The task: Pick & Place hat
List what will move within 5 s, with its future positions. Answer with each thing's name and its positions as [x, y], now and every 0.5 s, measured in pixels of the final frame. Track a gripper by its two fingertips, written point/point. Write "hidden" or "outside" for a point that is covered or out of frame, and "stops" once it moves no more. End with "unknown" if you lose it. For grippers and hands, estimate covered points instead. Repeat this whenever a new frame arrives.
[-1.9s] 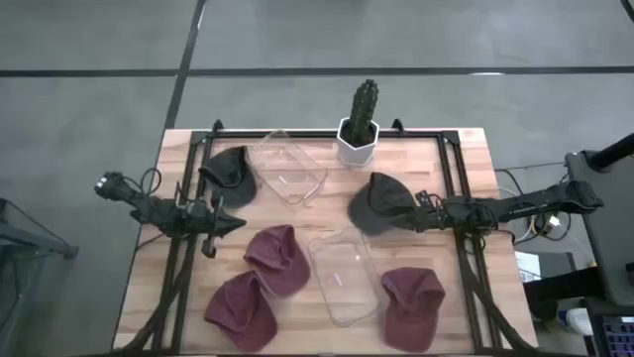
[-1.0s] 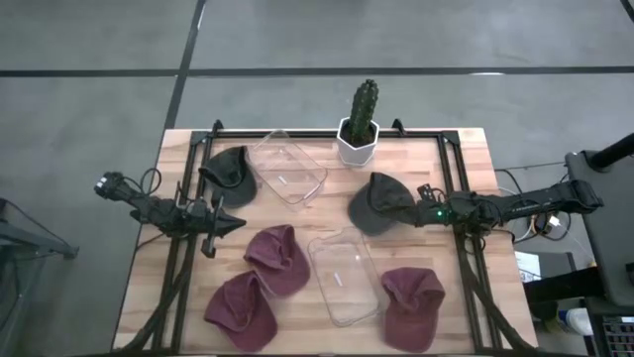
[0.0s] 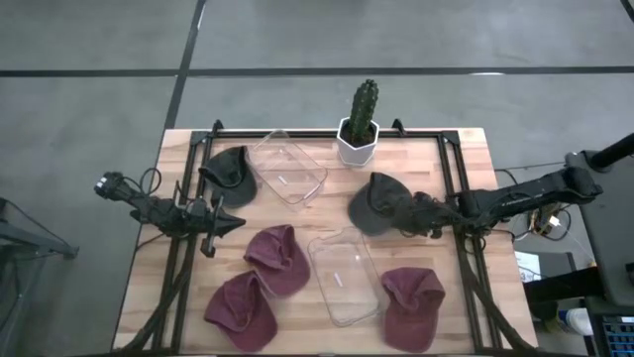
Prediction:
black cap: [381, 203] [378, 200] [378, 200] [373, 198] [367, 211] [354, 255] [349, 270] [348, 276] stops
robot's left gripper: [246, 225]/[246, 225] [246, 225]/[246, 225] [246, 225]/[246, 225] [246, 225]/[246, 225] [246, 225]/[246, 225] [246, 225]/[246, 225] [238, 216]/[238, 216] [225, 194]/[225, 194] [234, 187]/[233, 186] [224, 167]/[226, 167] [215, 187]/[224, 185]
robot's right gripper: [390, 227]/[401, 230] [382, 225]/[389, 229] [387, 220]/[389, 221] [393, 208]/[393, 208] [390, 230]/[390, 230] [379, 259]/[379, 259] [373, 266]/[374, 266] [374, 272]/[381, 267] [367, 249]/[373, 245] stops

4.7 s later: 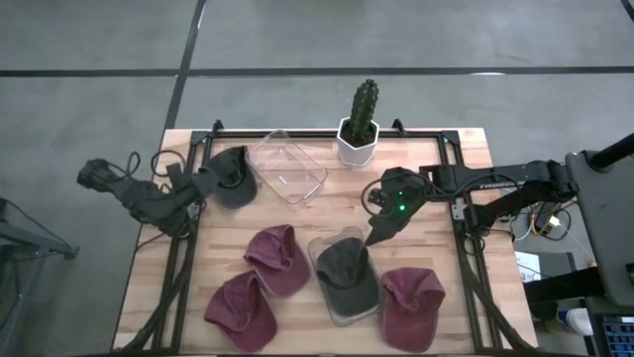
black cap: [230, 177] [230, 177] [230, 177] [230, 177] [230, 177] [230, 177] [230, 177] [232, 175] [227, 155] [243, 134] [269, 127]
robot's left gripper: [225, 171]/[230, 171] [206, 197]/[216, 194] [217, 195]/[227, 192] [220, 199]/[232, 195] [230, 194]/[240, 189] [223, 205]/[233, 198] [224, 203]/[233, 196] [231, 199]/[232, 199] [219, 180]/[220, 180] [238, 162]/[239, 162] [266, 160]/[266, 160]
robot's right gripper: [365, 245]/[371, 241] [364, 243]/[369, 238] [362, 239]/[368, 234] [362, 239]/[367, 233] [362, 239]/[366, 232] [361, 236]/[364, 228] [359, 235]/[362, 228] [358, 235]/[361, 227] [358, 235]/[361, 227] [358, 233]/[360, 224] [337, 204]/[338, 197]

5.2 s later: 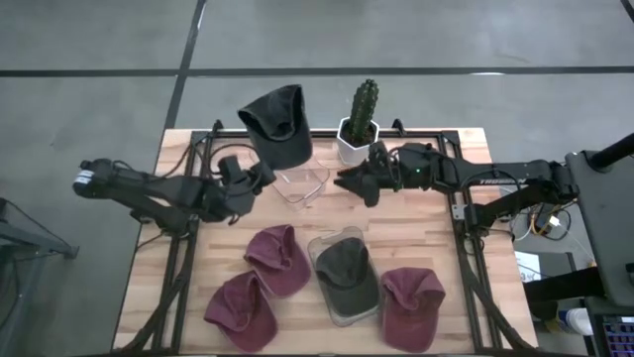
black cap: [278, 126] [298, 140] [299, 144] [299, 146] [309, 168] [319, 199] [326, 228] [334, 257] [340, 280] stops
robot's left gripper: [274, 163]/[274, 163] [292, 178]/[292, 177] [298, 183]/[298, 183] [298, 184]/[298, 184] [274, 163]/[280, 165] [230, 131]/[239, 135] [224, 127]/[233, 132] [226, 129]/[236, 134] [226, 129]/[236, 134] [231, 132]/[240, 138] [243, 145]/[251, 151]
robot's right gripper: [334, 181]/[337, 174] [332, 165]/[336, 160] [325, 174]/[328, 171] [327, 172]/[327, 172] [335, 189]/[335, 189] [347, 217]/[347, 217] [368, 260]/[368, 260] [366, 291]/[366, 291] [367, 299]/[371, 298] [358, 283]/[371, 277] [386, 314]/[400, 310]

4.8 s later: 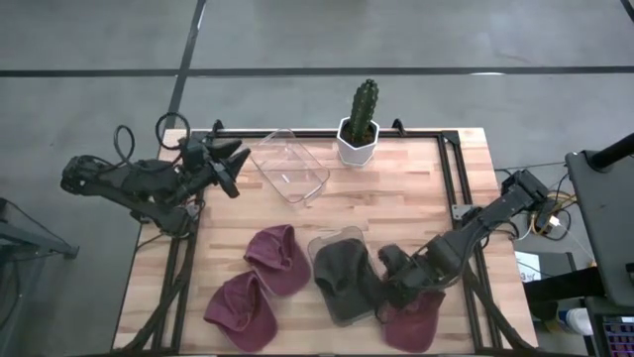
maroon cap: [412, 308] [412, 308] [412, 308] [412, 308] [412, 308] [412, 308] [405, 304] [390, 283] [374, 252] [358, 220] [308, 160]
robot's left gripper: [241, 141]/[249, 148] [249, 151]/[255, 157] [262, 160]/[269, 167] [268, 164]/[275, 171] [273, 168]/[280, 175] [280, 175]/[286, 182] [280, 175]/[286, 183] [280, 175]/[286, 182] [270, 167]/[276, 175] [257, 158]/[261, 165] [257, 158]/[260, 165]
robot's right gripper: [372, 297]/[385, 292] [409, 332]/[424, 328] [426, 344]/[441, 339] [421, 344]/[436, 340] [426, 350]/[440, 345] [420, 341]/[434, 337] [424, 334]/[426, 333] [439, 325]/[439, 325] [437, 293]/[437, 293] [389, 243]/[390, 243] [343, 175]/[343, 175]

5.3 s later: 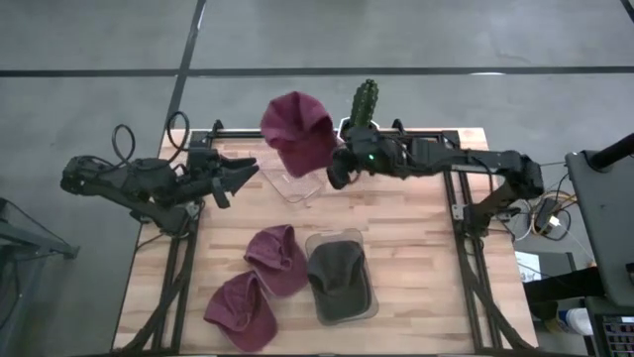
maroon cap: [299, 133] [285, 147] [287, 158] [288, 173] stops
robot's left gripper: [254, 159]/[257, 165] [257, 173]/[257, 179] [258, 175]/[258, 180] [259, 176]/[258, 180] [258, 175]/[258, 180] [256, 174]/[256, 179] [254, 197]/[254, 204] [257, 240]/[263, 242] [262, 262]/[271, 261] [258, 276]/[268, 273] [255, 275]/[266, 272]
robot's right gripper: [331, 155]/[331, 155] [315, 160]/[315, 160] [314, 169]/[314, 168] [303, 170]/[309, 166] [297, 198]/[304, 189] [285, 231]/[292, 222] [309, 233]/[314, 225] [322, 202]/[322, 202] [339, 181]/[339, 181] stops

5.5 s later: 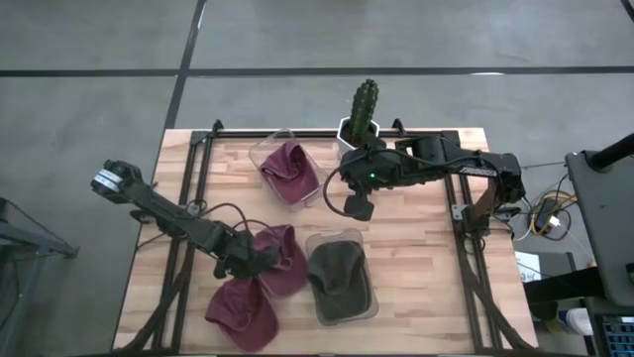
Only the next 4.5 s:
maroon cap: [278, 261] [280, 263] [279, 243] [270, 206] [258, 165] [248, 133] [261, 120] [274, 134] [283, 157] [288, 168]
robot's left gripper: [256, 272]/[267, 269] [259, 269]/[260, 268] [259, 248]/[259, 248] [248, 198]/[249, 198] [234, 154]/[235, 154] [231, 151]/[232, 151] [229, 148]/[233, 150] [222, 144]/[234, 149] stops
robot's right gripper: [342, 180]/[342, 180] [342, 180]/[342, 180] [342, 173]/[342, 173] [328, 178]/[328, 178] [311, 161]/[312, 156] [288, 155]/[294, 141] [292, 144]/[292, 144] [311, 143]/[311, 143] [309, 164]/[309, 164] [306, 169]/[310, 166]

